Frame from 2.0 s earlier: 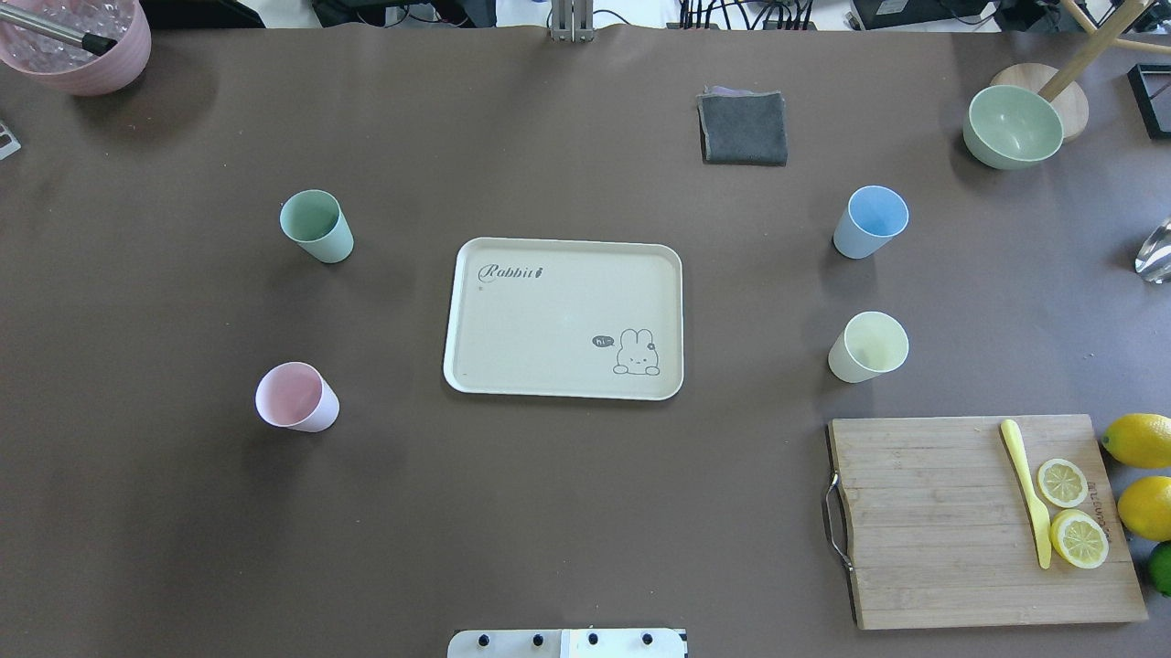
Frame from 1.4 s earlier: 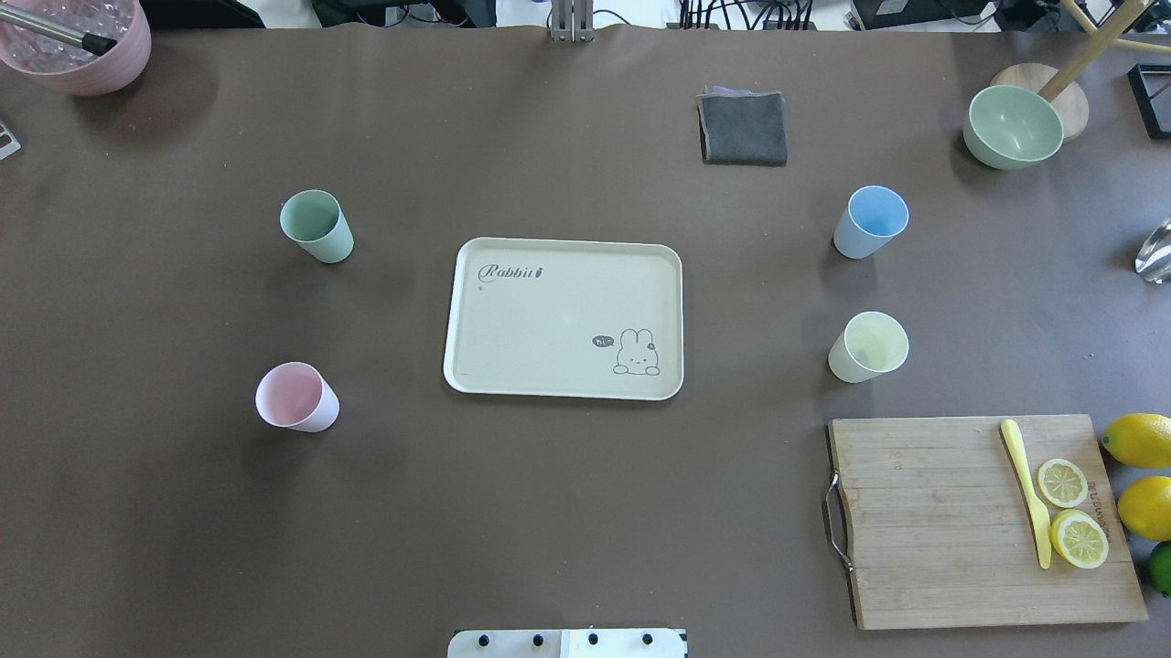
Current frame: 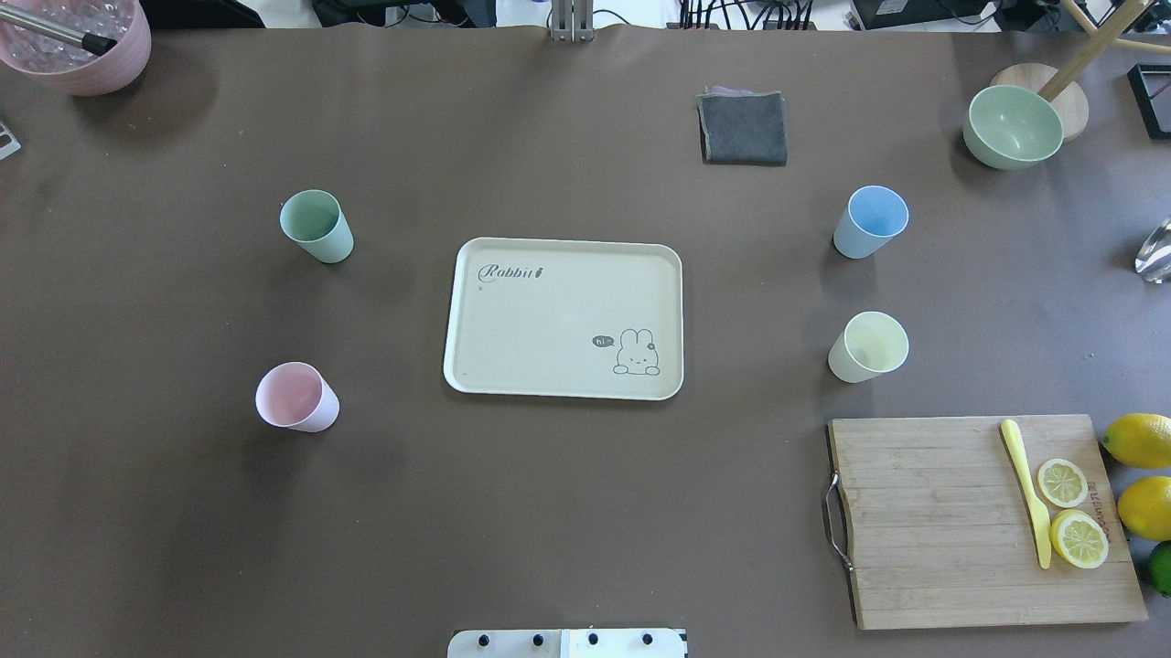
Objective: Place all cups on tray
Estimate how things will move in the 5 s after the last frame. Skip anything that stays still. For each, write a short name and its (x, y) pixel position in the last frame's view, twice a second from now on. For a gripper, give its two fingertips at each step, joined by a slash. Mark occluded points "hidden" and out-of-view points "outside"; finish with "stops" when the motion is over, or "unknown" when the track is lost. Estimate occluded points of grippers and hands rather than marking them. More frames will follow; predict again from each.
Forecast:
pale yellow cup: (869, 345) (869, 345) (869, 345) (869, 345) (869, 345) (859, 341) (823, 329) (756, 318) (690, 307) (650, 321) (650, 325)
pink cup: (296, 397) (296, 397) (296, 397) (296, 397) (296, 397) (296, 397) (296, 397) (296, 397) (296, 397) (307, 394) (353, 375)
robot's left gripper: outside outside outside outside outside (12, 267)/(83, 256) (145, 307)/(214, 294) (213, 366)/(281, 361) (237, 391)/(294, 390) (273, 396)/(277, 396) (324, 376)/(327, 375)
robot's right gripper: outside (1137, 264)/outside (970, 292)/(1033, 293) (901, 316)/(960, 315) (883, 332)/(939, 330) (883, 344)/(918, 342) (851, 322)/(853, 322) (780, 304)/(782, 304) (715, 312)/(717, 312) (680, 321)/(682, 321) (656, 317)/(688, 320)

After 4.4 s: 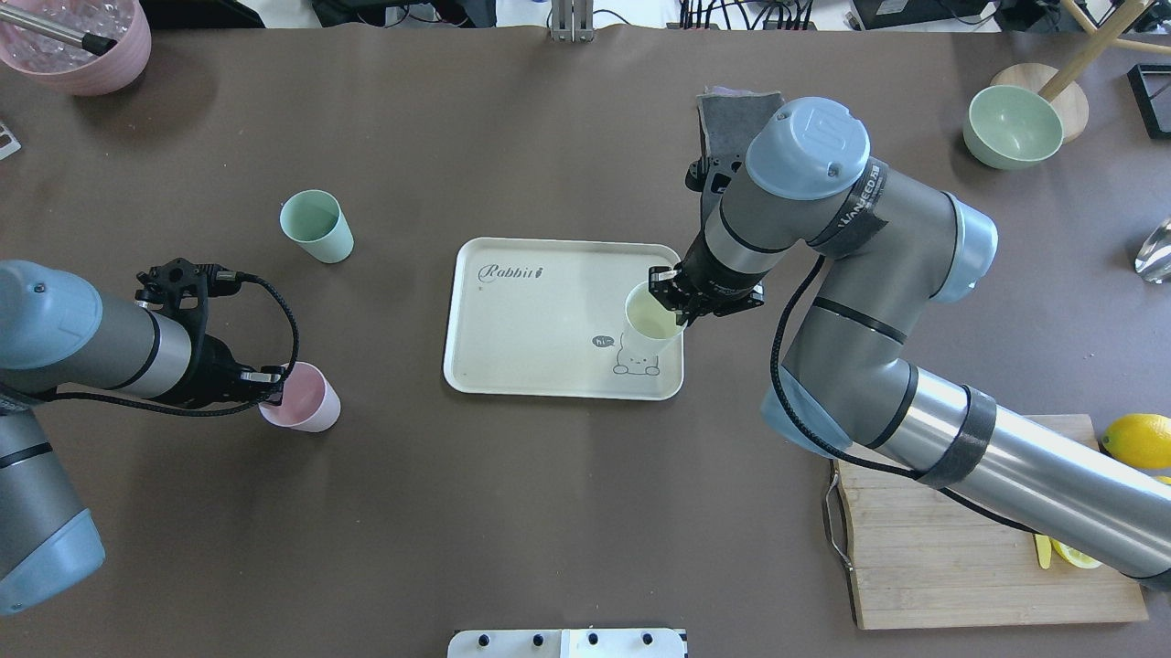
pink cup: (300, 397) (346, 377) (405, 363) (465, 349) (490, 347) stops
blue cup: hidden hidden hidden (871, 221) (871, 221) (871, 221) (871, 221) (859, 221) (764, 214) (688, 233) (624, 261)
robot's left gripper: (267, 396)/(281, 396) (314, 380)/(316, 380) (383, 354)/(386, 354) (446, 344)/(448, 344) (463, 351)/(473, 349) (434, 342)/(495, 334) (361, 276)/(437, 271) (281, 223)/(360, 223) (232, 202)/(310, 211) (211, 184)/(284, 197) (218, 187)/(287, 200)
robot's right gripper: (681, 320)/(683, 320) (659, 320)/(685, 322) (681, 277)/(747, 288) (781, 229)/(850, 239) (859, 196)/(928, 199) (886, 184)/(953, 185) (866, 206)/(931, 207) (861, 226)/(891, 227) (793, 218)/(795, 219) (676, 239)/(678, 240) (649, 272)/(651, 273)

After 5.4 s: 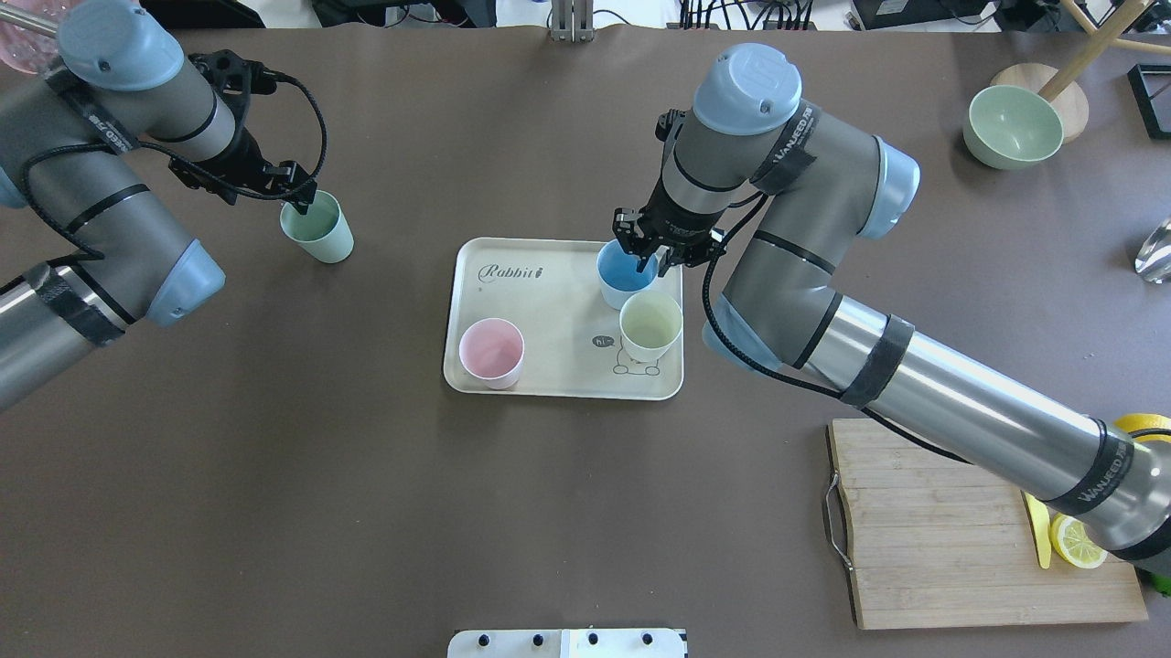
green cup: (317, 225) (320, 226) (356, 225) (434, 226) (497, 249) stops
robot's left gripper: (235, 197)/(300, 207) (260, 216)/(314, 222) (326, 222)/(328, 222) (419, 230)/(421, 230) (473, 253)/(474, 252) (469, 256)/(496, 255) (362, 201)/(432, 198) (102, 144)/(177, 160) outside outside outside
robot's right gripper: (643, 268)/(659, 272) (656, 200)/(721, 221) (765, 193)/(837, 208) (834, 219)/(905, 227) (854, 231)/(925, 238) (851, 233)/(921, 239) (887, 202)/(958, 206) (1021, 198)/(1091, 190) (1130, 220)/outside outside outside

